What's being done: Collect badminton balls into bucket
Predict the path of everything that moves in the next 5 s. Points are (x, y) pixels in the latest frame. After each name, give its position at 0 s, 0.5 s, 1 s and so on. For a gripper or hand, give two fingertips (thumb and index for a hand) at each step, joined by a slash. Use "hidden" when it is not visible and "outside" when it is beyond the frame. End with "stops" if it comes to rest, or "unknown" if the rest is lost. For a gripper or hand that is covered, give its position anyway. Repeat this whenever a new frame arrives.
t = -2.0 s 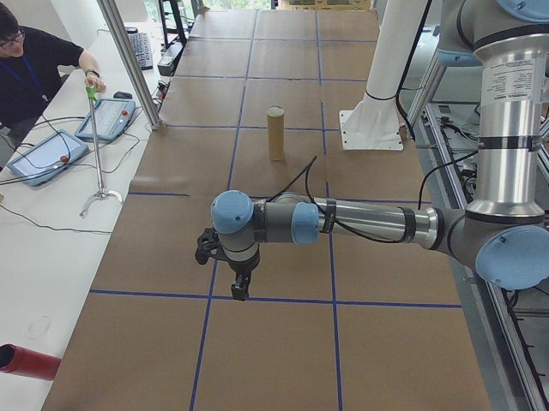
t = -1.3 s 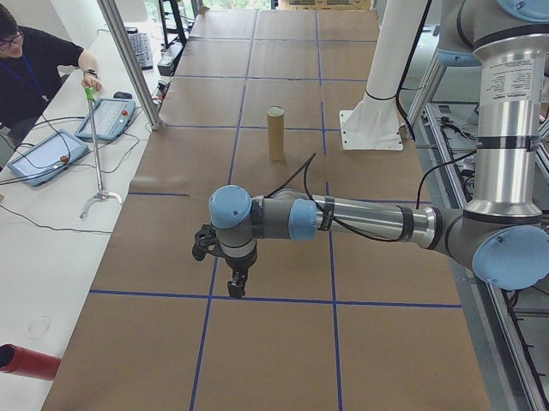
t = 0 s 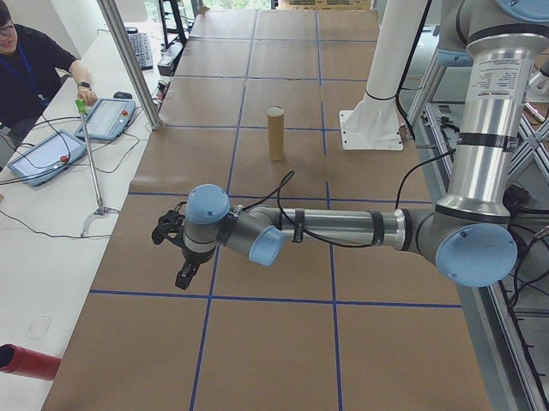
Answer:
white shuttlecock: hidden hidden hidden hidden hidden hidden hidden (236, 204) (237, 177) (245, 156) (253, 137)
metal reacher tool with green handle: (92, 168) (95, 159) (98, 151) stops
black robot gripper: (180, 289)/(184, 284) (199, 273)/(204, 269) (218, 257)/(223, 254) (227, 245)/(233, 242) (232, 236)/(239, 232) (233, 228)/(241, 224) (233, 220)/(240, 217) (233, 204)/(240, 203) (234, 175)/(240, 174) (242, 154)/(248, 151) (250, 134)/(255, 129)
person's hand with wristwatch: (78, 98)/(85, 104) (86, 91)/(94, 97) (94, 84)/(104, 90) (96, 82)/(106, 88) (95, 81)/(106, 88) (75, 75)/(83, 81) (45, 66)/(49, 70) (24, 53)/(24, 53) (18, 33)/(15, 26) (17, 37)/(13, 27) (16, 42)/(11, 31)

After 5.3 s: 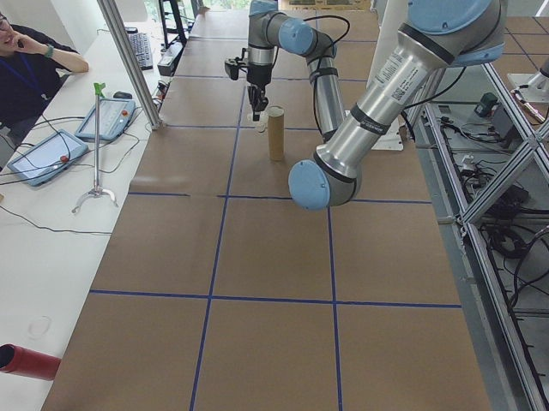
white shuttlecock: (259, 123) (264, 112) (269, 101) (272, 96) (272, 100) (272, 105) (273, 107) stops
black robot gripper: (256, 121)/(261, 115) (261, 110)/(266, 104) (266, 98)/(271, 92) (269, 94)/(274, 88) (269, 98)/(274, 92) (268, 103)/(274, 97) (267, 104)/(274, 103) (266, 105)/(273, 107) (261, 101)/(267, 99) (255, 98)/(260, 92) (231, 125)/(232, 117)

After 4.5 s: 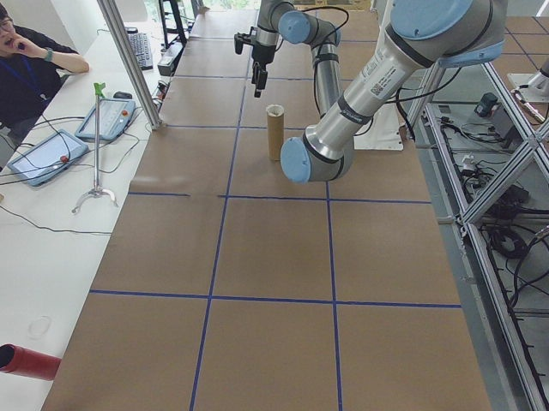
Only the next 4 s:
black robot gripper: (256, 97)/(262, 91) (232, 123)/(234, 116) (214, 156)/(212, 149) (210, 207)/(204, 202) (220, 247)/(213, 242) (241, 276)/(237, 271) (255, 297)/(253, 291) (260, 308)/(261, 302) (261, 314)/(263, 307)
person's hand with wristwatch: (14, 49)/(6, 35) (14, 49)/(6, 35) (14, 49)/(6, 35) (13, 49)/(5, 34) (13, 49)/(6, 32) (12, 49)/(8, 29) (12, 49)/(9, 26) (16, 50)/(12, 29) (29, 51)/(21, 42)

